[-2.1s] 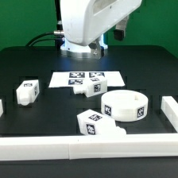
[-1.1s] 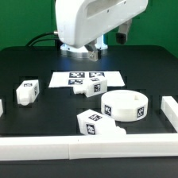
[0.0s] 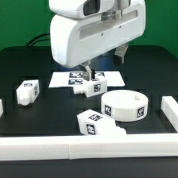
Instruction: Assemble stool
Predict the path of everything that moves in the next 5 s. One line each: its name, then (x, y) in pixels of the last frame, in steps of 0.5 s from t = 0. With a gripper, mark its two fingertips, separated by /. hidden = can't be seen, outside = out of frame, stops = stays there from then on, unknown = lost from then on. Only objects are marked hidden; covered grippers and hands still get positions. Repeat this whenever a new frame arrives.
white stool leg: (100, 126) (100, 126) (100, 126) (99, 125) (95, 124) (77, 115) (70, 113) stops
gripper: (92, 78)/(115, 66) (73, 101)/(99, 87) (76, 118)/(102, 104) (75, 135)/(101, 122) (81, 130)/(94, 123) (59, 116)/(73, 111) (53, 117)/(75, 109) (82, 95)/(108, 87) (99, 95)/(121, 86) (116, 92)/(132, 82) (133, 93)/(144, 84)

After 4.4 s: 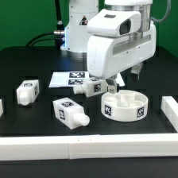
round white stool seat: (125, 105) (125, 105) (125, 105) (127, 103) (130, 107) (130, 113) (138, 121) (146, 125) (151, 126) stops
gripper: (116, 91)/(132, 82) (132, 92)/(144, 84) (128, 101)/(140, 91) (129, 101)/(136, 95) (132, 103)/(135, 97) (131, 110)/(133, 103) (136, 119)/(137, 110) (148, 121)/(148, 113) (150, 123)/(150, 112) (152, 115)/(153, 99) (149, 113)/(151, 97)

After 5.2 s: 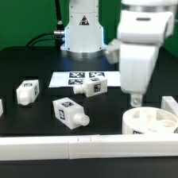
white stool leg: (70, 113) (70, 113) (70, 113) (70, 113) (70, 113) (77, 108) (77, 105) (72, 105) (63, 105) (61, 106) (61, 106)
gripper: (136, 102)/(141, 88) (124, 96)/(132, 83) (78, 100)/(94, 86) (66, 108)/(84, 94) (60, 120)/(78, 106) (68, 114)/(76, 107) (70, 111)/(75, 104) (72, 111)/(67, 104) (68, 111)/(57, 106) (68, 112)/(52, 105) (68, 108)/(64, 91)

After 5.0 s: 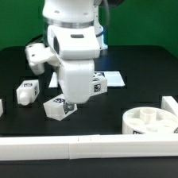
gripper: (68, 108)/(64, 91) (59, 107)/(68, 91) (57, 106)/(78, 95) (51, 100)/(82, 95) (48, 98)/(80, 97) (45, 98)/(74, 100) (41, 98)/(68, 100) (46, 96)/(69, 104) (45, 101)/(67, 110) (50, 106)/(70, 116) (54, 108)/(65, 114)

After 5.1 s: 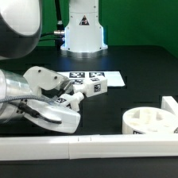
white stool leg: (64, 106) (77, 89) (88, 77) (98, 81) (121, 83) (141, 83) (147, 83) (146, 84) (142, 90) (137, 93) (139, 99)
gripper: (55, 108)/(65, 113) (59, 94)/(70, 98) (80, 77)/(96, 78) (92, 78)/(111, 79) (113, 82)/(134, 82) (132, 81)/(153, 81) (137, 80)/(158, 80) (139, 80)/(160, 78) (132, 85)/(152, 84) (127, 87)/(147, 87) (129, 95)/(149, 95)

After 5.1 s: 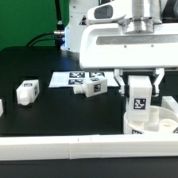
white stool leg: (139, 100) (139, 102) (139, 102) (140, 102) (140, 103) (141, 103) (144, 104) (151, 106) (157, 107) stops
gripper: (130, 96)/(150, 95) (131, 97)/(150, 97) (116, 96)/(155, 95) (120, 96)/(159, 97) (122, 97)/(160, 98) (131, 97)/(151, 99) (138, 96)/(150, 104) (147, 96)/(149, 104) (156, 95)/(154, 108) (151, 91)/(173, 103) (149, 89)/outside

